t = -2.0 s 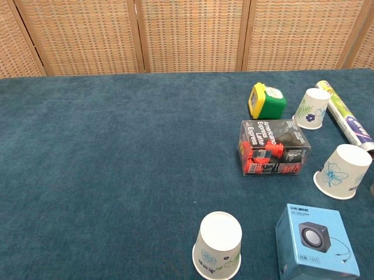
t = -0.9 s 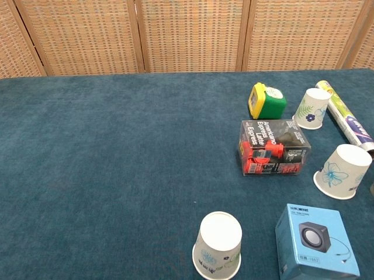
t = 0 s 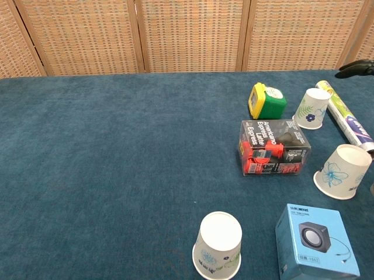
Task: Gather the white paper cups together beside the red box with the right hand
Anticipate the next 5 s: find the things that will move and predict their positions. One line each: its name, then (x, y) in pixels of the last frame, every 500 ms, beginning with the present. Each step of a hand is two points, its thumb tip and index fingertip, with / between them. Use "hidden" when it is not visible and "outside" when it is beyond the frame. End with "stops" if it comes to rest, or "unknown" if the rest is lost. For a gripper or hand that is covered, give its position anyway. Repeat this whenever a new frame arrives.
black and silver robot hand: (373, 149)/(335, 76) (347, 184)/(282, 108) (323, 201)/(249, 125) (280, 222)/(210, 150) (239, 237)/(180, 172) (228, 244)/(177, 184) (234, 243)/(184, 185) (237, 237)/(185, 178) (248, 244)/(196, 185) (244, 252)/(196, 197) (238, 258)/(197, 206)

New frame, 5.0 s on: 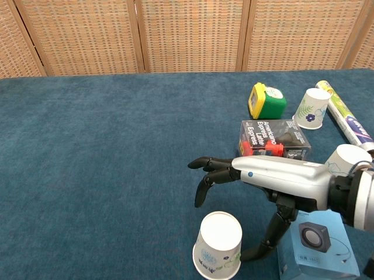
white paper cup with flowers and dark lettering: (218, 246) (218, 246) (219, 247) (211, 229) (235, 161) (265, 159) (283, 165) (293, 168) (303, 171) (311, 173) (313, 176)
black and silver robot hand: (238, 258)/(197, 206) (234, 262)/(200, 220) (231, 264)/(205, 225) (224, 244)/(195, 206) (245, 172)/(221, 137) (274, 168)/(251, 137) (294, 172)/(272, 142) (306, 173)/(286, 144) (318, 174)/(298, 147) (326, 177)/(305, 149) (329, 178)/(307, 150)

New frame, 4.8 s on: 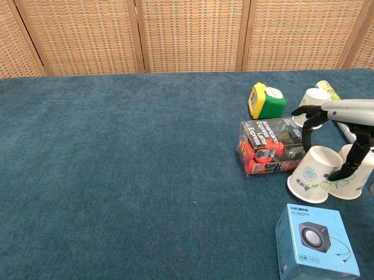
white paper cup with green fern print: (311, 109) (311, 109) (311, 109) (311, 109) (311, 109) (311, 109) (311, 109) (311, 109) (312, 111) (306, 98) (321, 80)
black and silver robot hand: (329, 178)/(307, 151) (329, 177)/(305, 149) (334, 167)/(292, 122) (318, 123)/(281, 78) (311, 102)/(287, 64) (316, 97)/(299, 68) (320, 104)/(305, 76) (323, 110)/(312, 86) (323, 113)/(314, 91) (316, 101)/(306, 78) (334, 82)/(321, 55)

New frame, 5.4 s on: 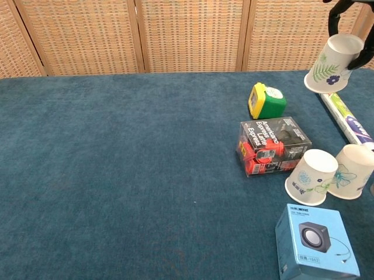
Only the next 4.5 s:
white paper cup with green fern print: (333, 65) (358, 93) (363, 115) (361, 127) (359, 138) (359, 141) (357, 141) stops
black and silver robot hand: (349, 68)/(333, 36) (373, 98)/(361, 64) (373, 119)/(365, 86) (373, 132)/(363, 99) (373, 143)/(361, 111) (373, 146)/(362, 114) (373, 144)/(352, 103) (373, 143)/(345, 95) outside outside

